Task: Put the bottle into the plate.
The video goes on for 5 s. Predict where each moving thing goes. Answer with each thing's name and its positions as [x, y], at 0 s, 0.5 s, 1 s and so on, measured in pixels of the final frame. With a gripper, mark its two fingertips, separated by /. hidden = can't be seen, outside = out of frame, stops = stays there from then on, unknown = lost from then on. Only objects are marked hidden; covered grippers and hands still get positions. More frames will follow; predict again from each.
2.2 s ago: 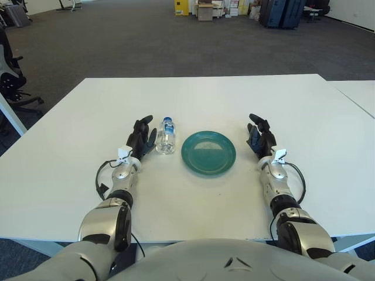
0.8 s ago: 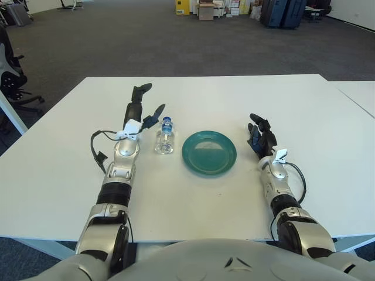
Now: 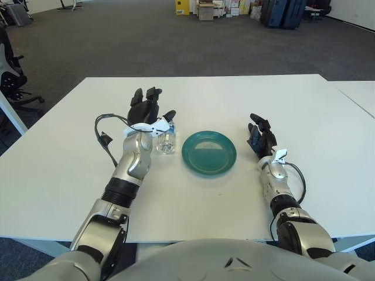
clear water bottle with blue cap: [166, 137] [166, 137] [167, 137] [165, 137] [158, 137] [153, 137] [152, 136] [151, 135] [150, 134] [148, 134] [146, 135]
left gripper: [175, 112]/[161, 90] [177, 115]/[163, 94] [178, 119]/[164, 99] [177, 122]/[163, 105] [177, 126]/[163, 111] [177, 129]/[163, 115] [177, 129]/[163, 113] [177, 129]/[163, 112] [176, 131]/[162, 112] [172, 133]/[161, 113] [166, 133]/[160, 114]

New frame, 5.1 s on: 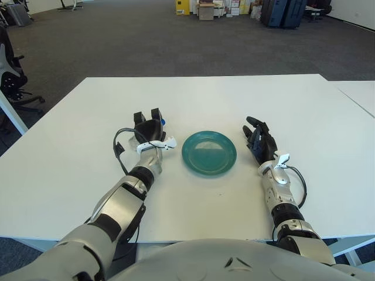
left gripper: [165, 133]/[159, 115] [165, 130]/[164, 118] [170, 125]/[170, 118] [179, 119]/[180, 112] [188, 114]/[190, 105] [178, 117]/[175, 97] [176, 121]/[169, 84] [171, 125]/[160, 89] [168, 132]/[154, 101] [164, 134]/[150, 107] [162, 133]/[149, 109]
right gripper: [244, 126]/[247, 118] [244, 126]/[247, 118] [243, 126]/[247, 118] [242, 126]/[247, 118] [242, 126]/[247, 118] [241, 126]/[245, 118] [239, 126]/[244, 118] stops

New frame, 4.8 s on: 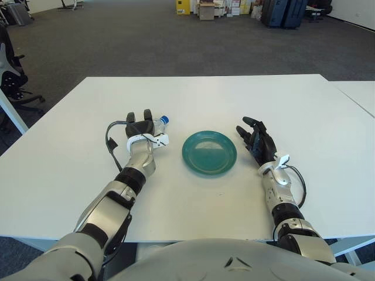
clear water bottle with blue cap: [149, 131] [151, 127] [152, 128] [155, 128] [158, 128] [168, 125] [183, 120] [198, 118] [210, 131] [219, 133] [227, 133]
left gripper: [162, 135]/[148, 110] [162, 131]/[150, 107] [161, 131]/[152, 114] [162, 132]/[156, 115] [163, 134]/[160, 115] [172, 133]/[173, 112] [187, 132]/[191, 108] [200, 133]/[208, 107] [210, 146]/[222, 121] [218, 148]/[230, 123] [226, 147]/[237, 123]

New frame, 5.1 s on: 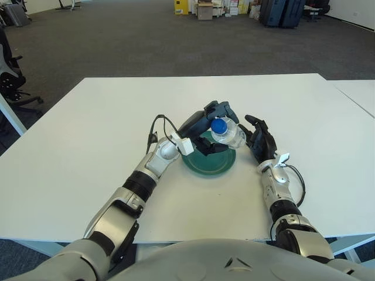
clear water bottle with blue cap: [229, 133] [224, 131] [222, 129] [221, 127] [216, 121] [211, 115] [209, 115] [206, 117] [202, 122] [200, 125] [198, 129]
left gripper: [227, 147]/[238, 122] [225, 142]/[231, 119] [224, 139]/[228, 116] [222, 136]/[226, 114] [218, 131]/[222, 108] [213, 124]/[219, 101] [211, 124]/[216, 102] [208, 126]/[213, 105] [204, 129]/[209, 109] [201, 132]/[207, 112] [200, 136]/[206, 115]

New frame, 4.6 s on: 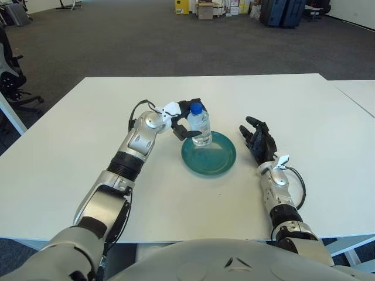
clear water bottle with blue cap: [200, 125] [198, 129] [196, 133] [196, 135] [196, 137] [197, 141] [197, 145] [198, 143] [198, 143] [196, 148] [197, 148]
left gripper: [201, 133]/[206, 112] [199, 136]/[205, 116] [197, 140]/[204, 120] [197, 142]/[204, 121] [197, 144]/[204, 123] [196, 146]/[207, 128] [196, 149]/[209, 132] [198, 143]/[210, 125] [199, 134]/[210, 116] [196, 108]/[206, 84] [181, 99]/[186, 77]

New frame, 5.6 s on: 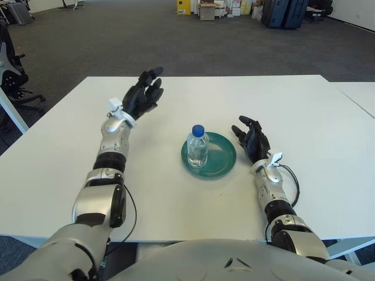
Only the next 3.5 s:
left gripper: [162, 90]/[162, 69] [174, 107]/[170, 95] [169, 117]/[167, 105] [167, 119]/[168, 109] [165, 122]/[167, 112] [159, 122]/[161, 113] [155, 123]/[156, 114] [154, 123]/[155, 114]
right gripper: [233, 126]/[240, 117] [232, 125]/[239, 116] [236, 125]/[244, 116] [240, 124]/[247, 116] [244, 124]/[250, 115] [248, 124]/[253, 115] stops

